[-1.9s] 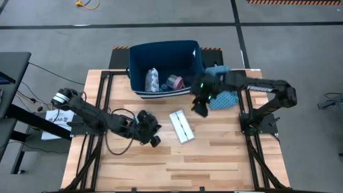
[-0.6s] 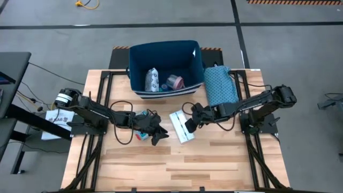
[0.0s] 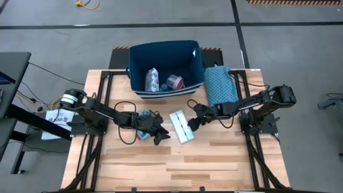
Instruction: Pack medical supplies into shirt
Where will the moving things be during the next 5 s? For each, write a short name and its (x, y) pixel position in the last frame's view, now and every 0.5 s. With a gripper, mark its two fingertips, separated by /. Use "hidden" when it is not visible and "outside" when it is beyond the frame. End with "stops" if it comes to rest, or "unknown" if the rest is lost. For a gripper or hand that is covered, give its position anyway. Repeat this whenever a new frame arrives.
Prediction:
white and blue box: (182, 127) (182, 127) (182, 127) (182, 127) (182, 127) (182, 127) (180, 127) (178, 128) (177, 128) (179, 124) (185, 106)
robot's left gripper: (169, 133)/(170, 137) (171, 132)/(173, 136) (170, 132)/(171, 134) (170, 130)/(170, 130) (174, 133)/(174, 133) (171, 132)/(171, 132) (170, 131)/(170, 131) (170, 132)/(170, 132) (170, 134)/(170, 134) (171, 135)/(171, 135) (172, 130)/(172, 130)
robot's right gripper: (188, 125)/(192, 121) (188, 124)/(193, 121) (188, 124)/(192, 120) (188, 125)/(192, 122) (190, 126)/(194, 122) (189, 125)/(193, 122) (177, 134)/(180, 131) (173, 136)/(175, 134) (174, 136)/(175, 135) (176, 134)/(177, 133) (180, 117)/(181, 115)

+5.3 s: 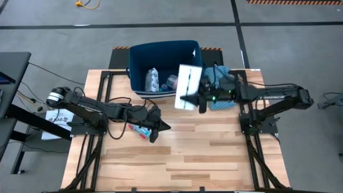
white and blue box: (188, 87) (181, 58) (168, 59) (168, 63) (167, 73) (166, 80) stops
robot's left gripper: (171, 128)/(171, 128) (173, 126)/(173, 126) (174, 121)/(174, 121) (174, 119)/(174, 119) (174, 119)/(174, 119) (173, 121)/(173, 121) (152, 114)/(152, 114) (134, 124)/(135, 125) (126, 124)/(127, 128) (122, 132)/(123, 135) (124, 137)/(125, 141)
robot's right gripper: (180, 98)/(181, 95) (177, 69)/(179, 65) (168, 68)/(170, 64) (168, 74)/(170, 70) (169, 76)/(171, 68) (171, 68)/(174, 58) (182, 71)/(186, 61) (176, 98)/(179, 87) (156, 125)/(161, 115) (157, 121)/(162, 117) (153, 124)/(158, 120)

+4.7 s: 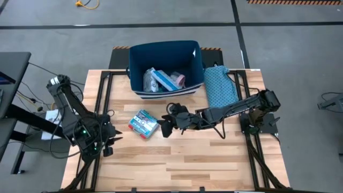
teal first aid kit with red latches: (144, 124) (144, 124) (144, 124) (144, 124) (144, 124) (144, 124) (143, 126) (140, 128) (141, 132) stops
robot's left gripper: (122, 134)/(123, 137) (125, 136)/(126, 140) (124, 140)/(124, 141) (129, 141)/(129, 141) (132, 139)/(132, 139) (131, 139)/(131, 139) stops
robot's right gripper: (157, 121)/(162, 117) (151, 127)/(157, 122) (150, 123)/(156, 118) (151, 120)/(157, 115) (152, 119)/(158, 114) (152, 123)/(157, 118) (150, 129)/(154, 125) (145, 134)/(148, 129) (148, 141)/(152, 136) (146, 141)/(149, 136) (145, 140)/(148, 135)

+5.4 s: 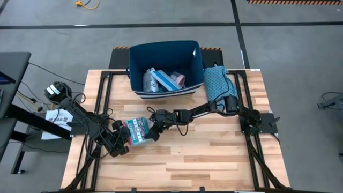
teal first aid kit with red latches: (138, 131) (140, 132) (140, 133) (140, 133) (141, 138) (141, 138) (142, 136) (142, 135) (140, 134) (141, 134) (148, 130)
robot's left gripper: (132, 137)/(132, 137) (131, 139)/(131, 139) (128, 143)/(128, 143) (128, 142)/(128, 142) (130, 140)/(130, 140) (132, 135)/(132, 135) (133, 138)/(133, 138) (134, 138)/(134, 138) (133, 140)/(133, 140) (133, 140)/(133, 140) (138, 140)/(138, 140)
robot's right gripper: (144, 139)/(147, 134) (146, 138)/(150, 133) (146, 137)/(150, 132) (148, 135)/(152, 130) (146, 141)/(149, 136) (146, 144)/(149, 139) (147, 140)/(152, 136) (146, 138)/(153, 136) (136, 141)/(141, 138) (137, 140)/(140, 138) (146, 136)/(150, 133)

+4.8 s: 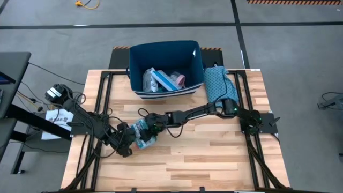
teal first aid kit with red latches: (143, 133) (156, 125) (164, 104) (172, 83) (174, 65) (169, 63) (162, 67) (165, 74) (168, 77) stops
robot's left gripper: (135, 140)/(135, 140) (141, 137)/(141, 137) (143, 128)/(143, 128) (147, 110)/(147, 110) (148, 99)/(148, 99) (148, 99)/(148, 99) (148, 100)/(148, 100) (148, 101)/(148, 101) (148, 102)/(148, 102) (149, 105)/(149, 105) (144, 111)/(144, 111)
robot's right gripper: (140, 139)/(144, 136) (154, 130)/(158, 127) (165, 110)/(169, 106) (172, 89)/(176, 85) (174, 71)/(178, 68) (172, 63)/(175, 60) (162, 73)/(165, 69) (158, 76)/(163, 68) (166, 65)/(171, 55) (191, 68)/(194, 57) (200, 95)/(195, 82)

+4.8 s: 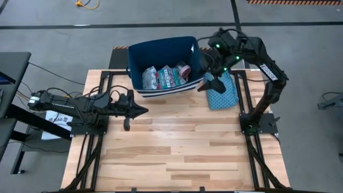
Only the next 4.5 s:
robot's left gripper: (149, 109)/(149, 109) (132, 110)/(132, 110) (123, 112)/(123, 112) (119, 109)/(119, 109) (130, 118)/(130, 118) (132, 115)/(132, 115) (131, 110)/(131, 110) stops
robot's right gripper: (198, 89)/(194, 78) (213, 97)/(206, 83) (216, 95)/(214, 83) (223, 103)/(221, 93) (219, 109)/(219, 100) (214, 109)/(215, 100) stops

